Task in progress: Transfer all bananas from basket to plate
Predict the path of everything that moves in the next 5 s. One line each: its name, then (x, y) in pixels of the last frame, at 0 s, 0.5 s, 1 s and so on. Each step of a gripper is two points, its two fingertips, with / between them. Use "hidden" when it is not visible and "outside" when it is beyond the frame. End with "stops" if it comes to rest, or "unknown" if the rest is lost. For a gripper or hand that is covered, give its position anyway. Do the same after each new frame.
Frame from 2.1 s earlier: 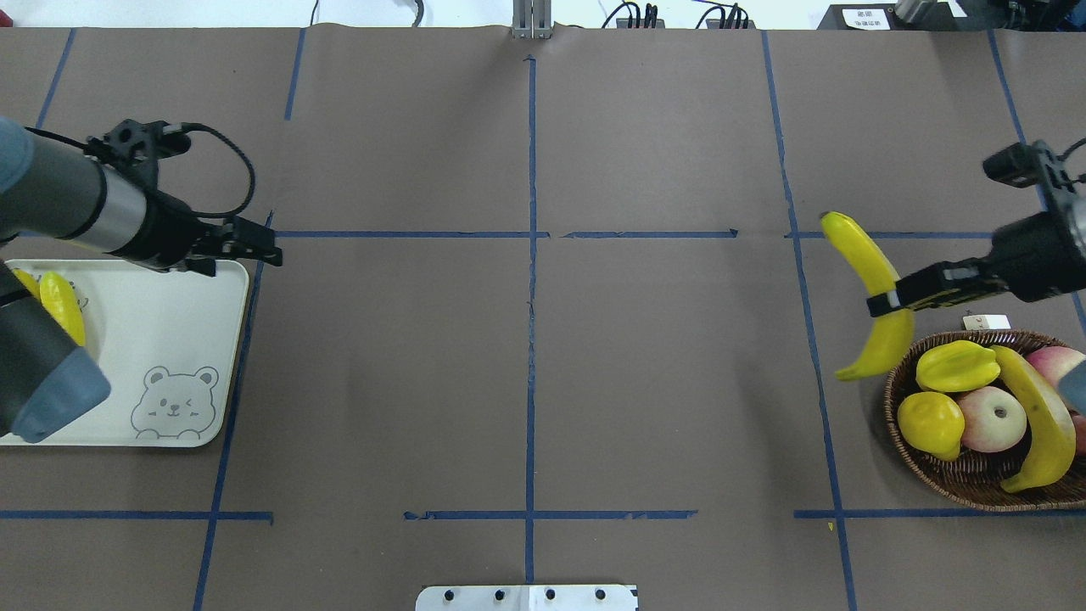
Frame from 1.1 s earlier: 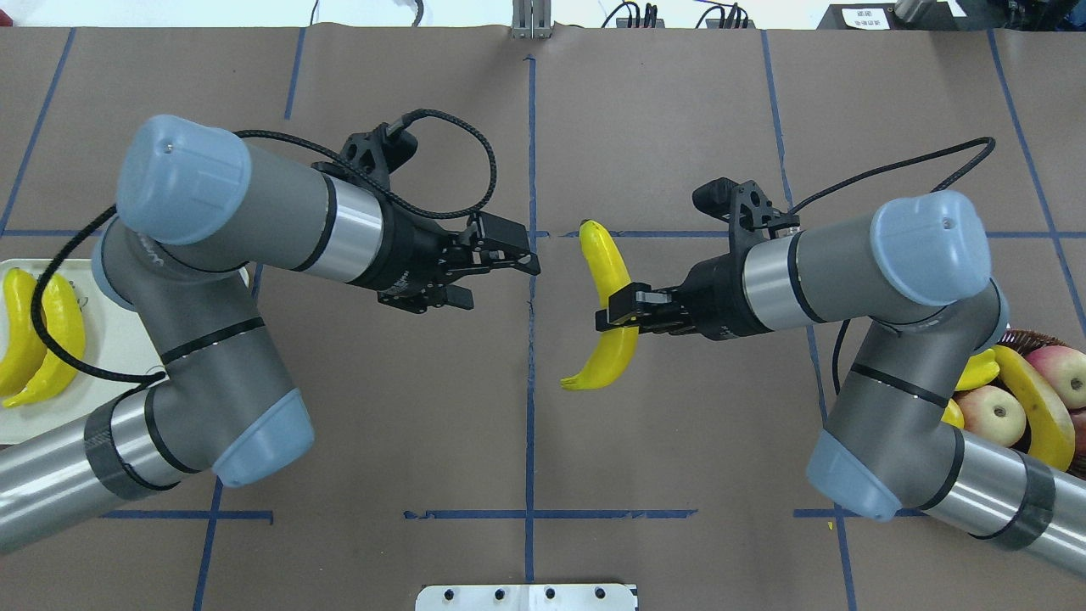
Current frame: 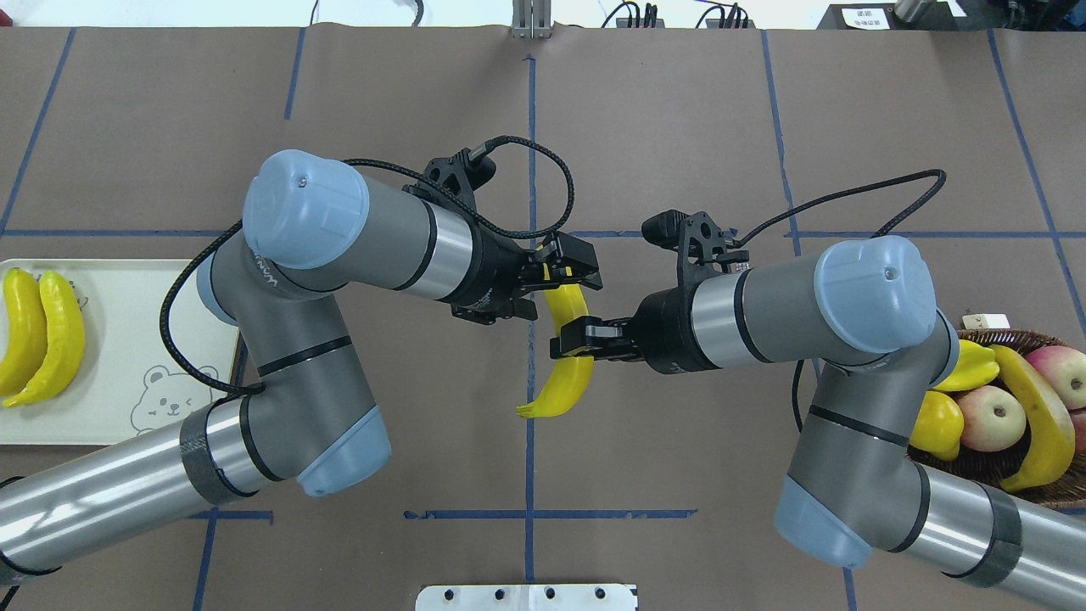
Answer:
yellow banana: (568, 334) (567, 336) (563, 337) (489, 315) (416, 292) (336, 281) (232, 309) (127, 337) (123, 339) stops
robot's left gripper: (537, 309)/(596, 281) (541, 309)/(594, 283) (559, 307)/(580, 295) (556, 306)/(577, 295) (479, 281)/(499, 270) (317, 251)/(338, 242) (182, 296)/(204, 290) (132, 312)/(155, 308) (120, 315)/(145, 311) (99, 300)/(169, 287) (131, 264)/(204, 249)
robot's right gripper: (552, 349)/(577, 352) (549, 352)/(574, 354) (547, 353)/(576, 356) (538, 348)/(597, 355) (546, 344)/(605, 351) (583, 351)/(641, 358) (590, 349)/(647, 356) (593, 347)/(650, 354) (598, 345)/(655, 353) (678, 333)/(733, 342) (822, 345)/(879, 348)

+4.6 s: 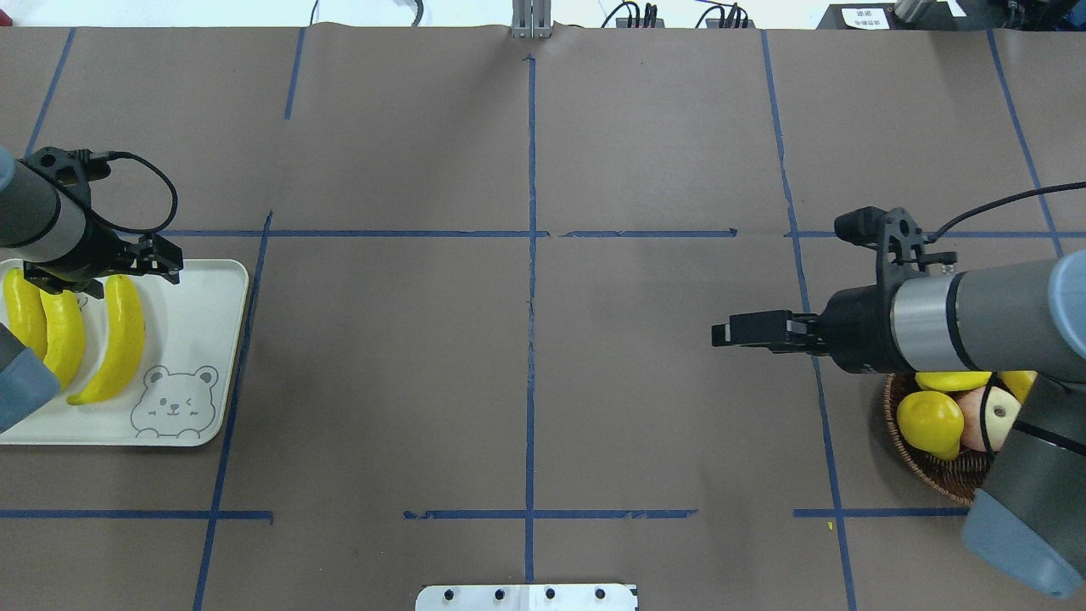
darker yellow banana: (1042, 419) (1042, 419) (1042, 419) (1042, 419) (1042, 419) (1042, 419) (1042, 419) (1041, 419) (1045, 414) (1049, 394) (968, 311)
robot's left gripper: (104, 292)/(175, 279) (142, 258)/(216, 241) (177, 252)/(251, 232) (193, 256)/(266, 237) (194, 258)/(267, 239) (197, 260)/(269, 241) (197, 261)/(269, 242) (196, 261)/(268, 242) (193, 262)/(265, 244) (194, 262)/(267, 243) (204, 269)/(276, 251)
robot's right gripper: (714, 336)/(769, 343) (862, 347)/(921, 351) (985, 372)/(1045, 382) (1013, 389)/(1069, 401) (1031, 408)/outside (1028, 421)/(1084, 434) (1027, 429)/(1084, 441) (1025, 434)/(1067, 443) (1030, 438)/(1054, 443) (1042, 416)/(1063, 421) (958, 329)/(977, 334)

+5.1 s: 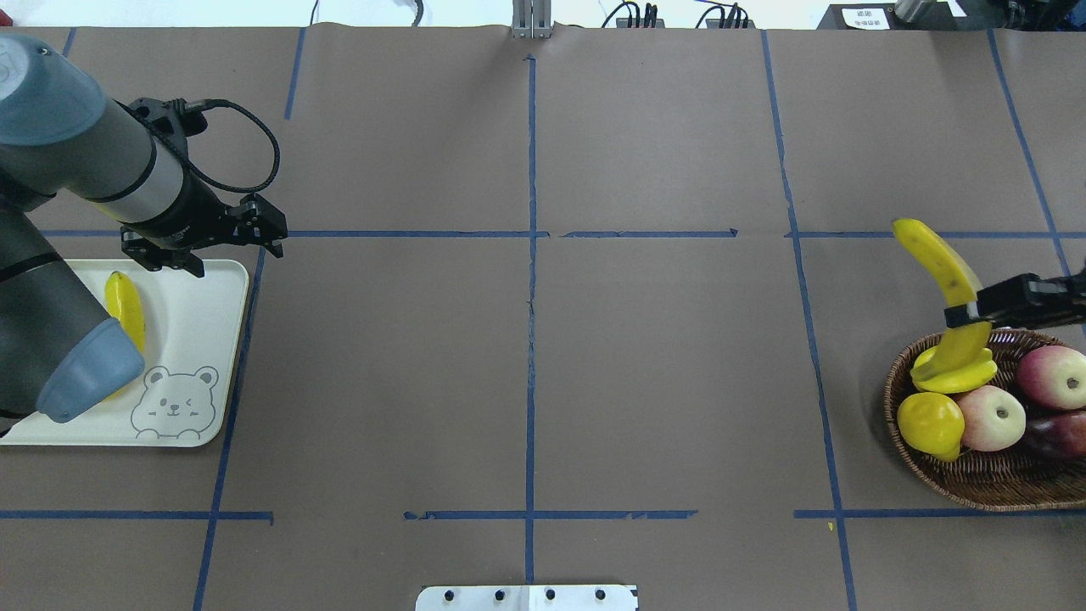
darker yellow banana: (957, 300) (854, 261) (636, 277) (557, 290) (529, 299) (520, 300) (519, 300) (518, 302) (513, 302) (476, 285) (367, 292)
robot's left gripper: (206, 269)/(278, 251) (254, 262)/(325, 246) (335, 235)/(397, 216) (407, 241)/(462, 210) (447, 257)/(501, 221) (474, 270)/(528, 233) (484, 275)/(534, 241) (502, 269)/(525, 253) (503, 269)/(522, 256) (479, 258)/(498, 244) (360, 237)/(379, 224)
robot's right gripper: (938, 318)/(957, 323) (747, 271)/(768, 273) (584, 298)/(610, 298) (526, 323)/(554, 322) (512, 325)/(541, 324) (507, 324)/(536, 322) (505, 324)/(534, 323) (501, 324)/(534, 324) (480, 319)/(550, 323) (487, 310)/(557, 315) (535, 285)/(603, 293)

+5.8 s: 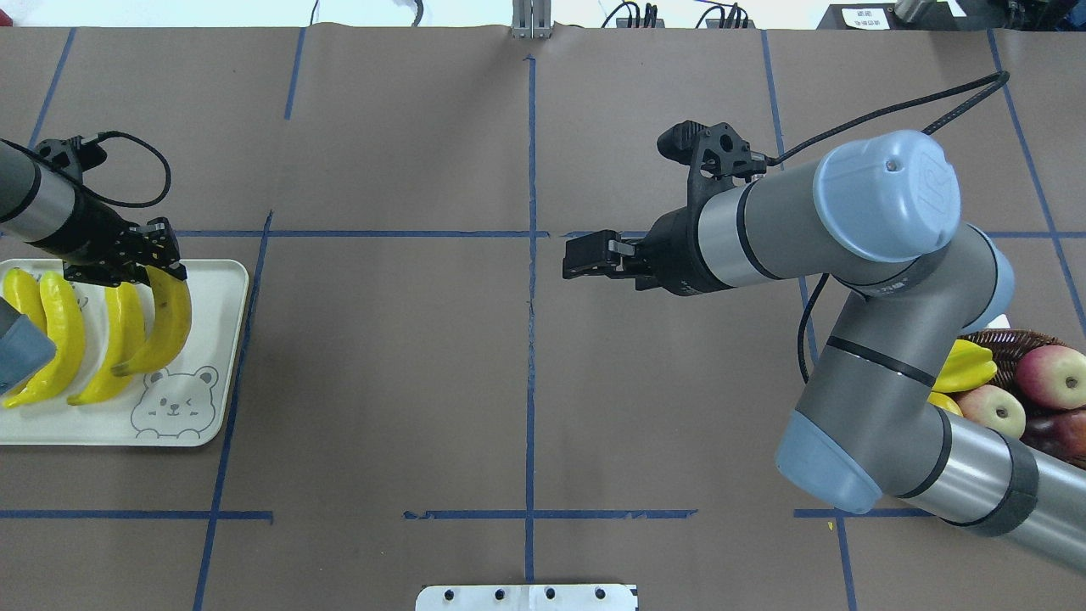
robot's left gripper: (167, 282)/(188, 273) (155, 303)/(176, 295) (146, 310)/(202, 289) (120, 268)/(181, 248) outside/(19, 178) outside outside outside stops
robot's right gripper: (565, 270)/(632, 281) (569, 267)/(635, 278) (591, 256)/(656, 268) (670, 217)/(737, 230) (816, 188)/(887, 178) (984, 169)/(1052, 146) outside outside outside outside outside

